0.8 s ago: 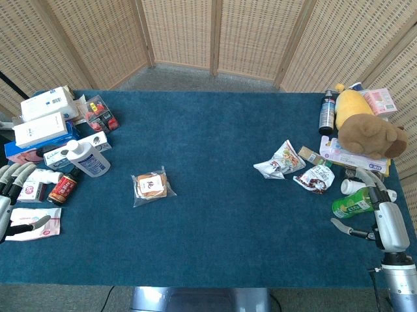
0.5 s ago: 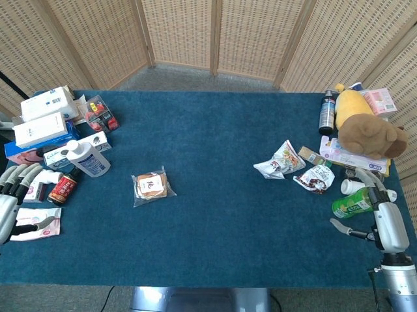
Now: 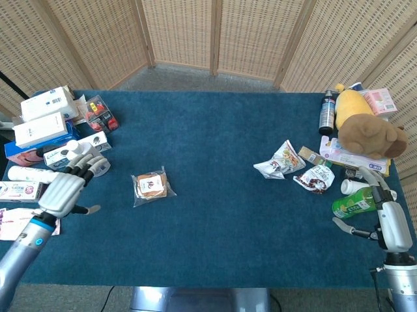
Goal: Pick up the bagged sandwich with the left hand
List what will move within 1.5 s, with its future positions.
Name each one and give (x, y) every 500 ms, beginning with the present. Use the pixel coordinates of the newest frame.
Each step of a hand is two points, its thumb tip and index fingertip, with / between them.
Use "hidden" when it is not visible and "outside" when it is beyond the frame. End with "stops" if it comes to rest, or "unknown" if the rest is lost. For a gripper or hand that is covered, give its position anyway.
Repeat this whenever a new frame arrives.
bagged sandwich: (152, 187) (152, 187) (152, 187) (159, 178)
left hand: (100, 207)/(107, 160) (142, 203)/(155, 161) (155, 202)/(167, 167) (164, 190)/(169, 162)

